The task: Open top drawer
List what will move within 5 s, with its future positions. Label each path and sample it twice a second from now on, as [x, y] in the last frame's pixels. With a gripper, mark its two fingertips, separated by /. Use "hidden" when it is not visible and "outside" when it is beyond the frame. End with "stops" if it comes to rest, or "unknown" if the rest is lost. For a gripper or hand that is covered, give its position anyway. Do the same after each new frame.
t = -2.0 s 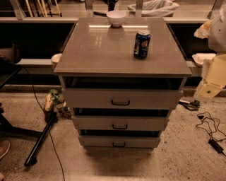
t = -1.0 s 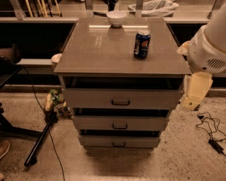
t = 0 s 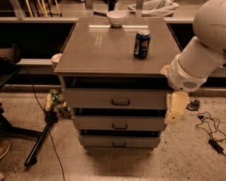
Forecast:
grey top drawer: [121, 91] [121, 91] [121, 91] [121, 91] [121, 91] [121, 91] [121, 91] [121, 91] [121, 91] [121, 94] [122, 98]
robot gripper: [169, 123]/[161, 71] [165, 124]/[157, 78] [162, 126]/[152, 84] [159, 125]/[149, 87] [157, 121]/[149, 86] [154, 120]/[147, 86] [151, 119]/[145, 86] [150, 119]/[145, 87] [147, 118]/[144, 90] [147, 111]/[145, 99] [149, 111]/[147, 105]

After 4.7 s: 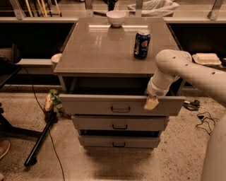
grey top drawer: [121, 95] [122, 99] [122, 101] [122, 101] [122, 101] [122, 100] [122, 100] [122, 102] [122, 106] [122, 107] [122, 109]
robot gripper: [147, 109]/[146, 102] [150, 113]/[147, 106] [151, 114]/[148, 107] [151, 114]/[148, 107] [154, 119]/[148, 104] [158, 125]/[149, 99] [161, 129]/[151, 101] [162, 130]/[153, 108] [162, 128]/[156, 117] [162, 129]/[157, 119] [163, 130]/[158, 122]

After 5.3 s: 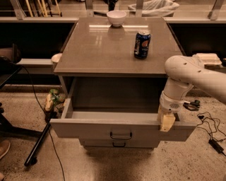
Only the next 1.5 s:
robot gripper: [163, 131]/[159, 123] [163, 131]/[158, 122] [172, 132]/[161, 110] [180, 134]/[165, 98]

